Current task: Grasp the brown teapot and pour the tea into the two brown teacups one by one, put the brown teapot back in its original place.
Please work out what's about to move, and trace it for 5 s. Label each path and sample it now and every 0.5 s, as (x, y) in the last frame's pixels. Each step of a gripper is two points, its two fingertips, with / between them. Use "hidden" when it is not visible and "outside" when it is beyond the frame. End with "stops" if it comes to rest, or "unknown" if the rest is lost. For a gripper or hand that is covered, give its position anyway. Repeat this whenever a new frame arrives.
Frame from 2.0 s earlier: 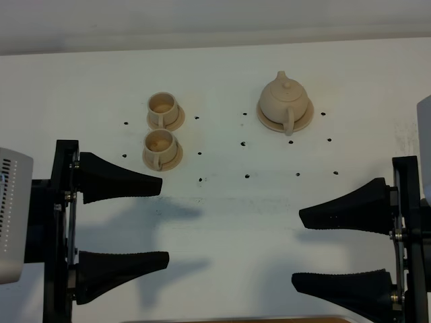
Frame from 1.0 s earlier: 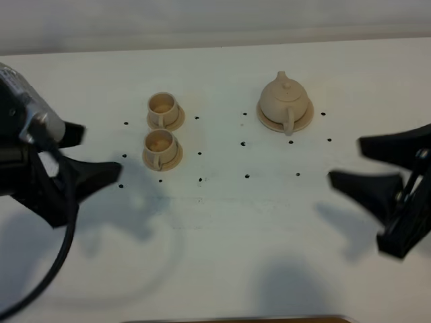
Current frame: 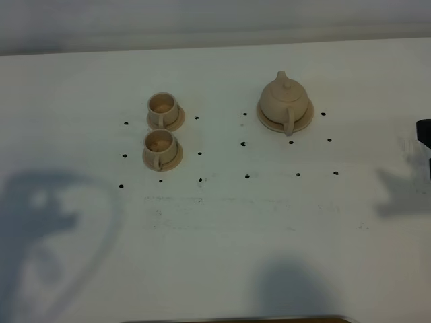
right gripper: (430, 114)/(418, 129) (421, 122)/(385, 136) (402, 126)/(366, 141) (390, 130)/(355, 147) (377, 132)/(344, 148) (364, 133)/(334, 150) (350, 136)/(323, 152) (341, 136)/(318, 150) (317, 119)/(295, 128) (304, 112)/(283, 115) (303, 113)/(283, 115)

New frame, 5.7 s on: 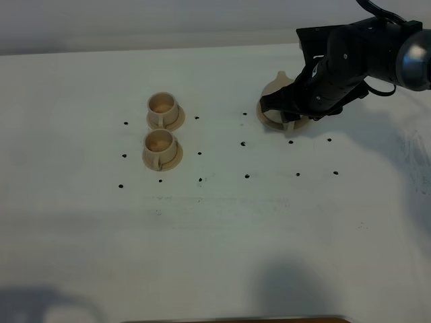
brown teapot: (284, 101) (284, 101) (284, 101) (284, 101) (284, 101) (284, 101) (284, 101) (284, 101) (283, 100) (281, 98) (277, 91)
right gripper: (301, 113)/(283, 115) (299, 113)/(281, 115) (299, 115)/(282, 117) (300, 113)/(283, 115) (299, 113)/(283, 115) (298, 114)/(283, 116) (296, 117)/(281, 118) (294, 118)/(283, 119) (292, 118)/(285, 119) (291, 116)/(286, 118) (290, 109)/(284, 110)

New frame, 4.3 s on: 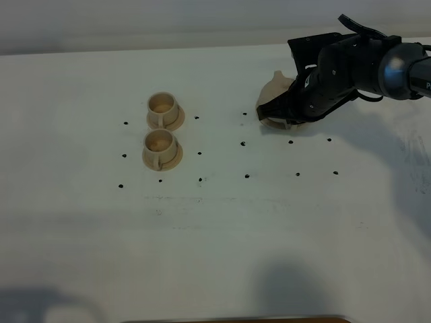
brown teapot: (283, 100) (278, 96) (276, 79) (235, 86) (206, 94) (198, 90) (193, 92) (192, 96) (189, 100) (186, 100) (188, 97)
right gripper: (292, 118)/(286, 119) (290, 114)/(284, 115) (290, 100)/(285, 101) (253, 104)/(248, 106) (226, 109)/(222, 112) (218, 105)/(214, 108) (215, 105)/(211, 109) (215, 107)/(212, 111) (214, 108)/(211, 112) (212, 106)/(209, 111) (213, 102)/(210, 107)

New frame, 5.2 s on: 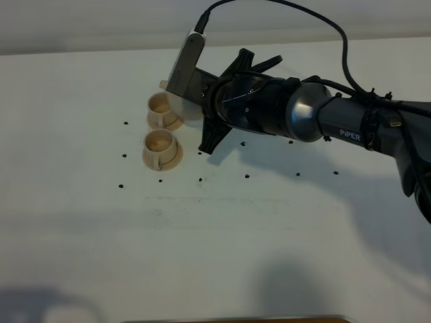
brown teapot: (189, 96) (192, 88) (198, 92) (191, 91) (191, 91) (192, 91) (192, 90) (189, 82) stops
right gripper: (214, 101)/(211, 106) (217, 93)/(214, 98) (222, 96)/(220, 101) (217, 95)/(215, 100) (217, 94)/(216, 99) (218, 93)/(217, 98) (218, 92)/(218, 97) (214, 84)/(214, 89) stops

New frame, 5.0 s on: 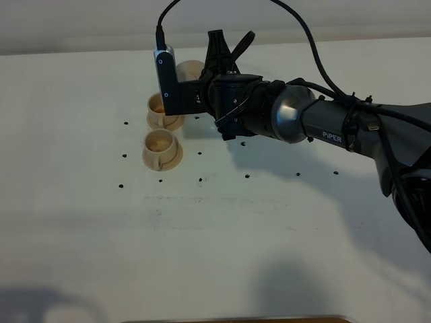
right gripper: (213, 83)/(214, 89) (213, 83)/(215, 88) (213, 82)/(215, 87) (213, 78)/(214, 84) (213, 76)/(214, 81) stops

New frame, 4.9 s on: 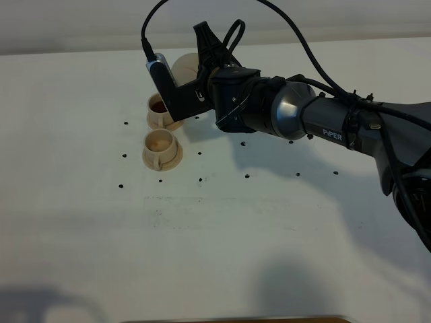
brown teapot: (190, 77) (191, 76) (191, 74) (192, 72) (191, 72) (191, 75) (191, 80) (191, 85) (195, 106) (204, 96) (213, 85)
right gripper: (213, 75)/(215, 79) (214, 73)/(216, 78) (214, 71)/(217, 76) (215, 70)/(217, 75) (214, 69)/(216, 74) (215, 74)/(216, 79) (215, 81)/(216, 86) (216, 88)/(216, 93) (221, 111)/(221, 116) (229, 105)/(227, 110) (237, 99)/(233, 103)

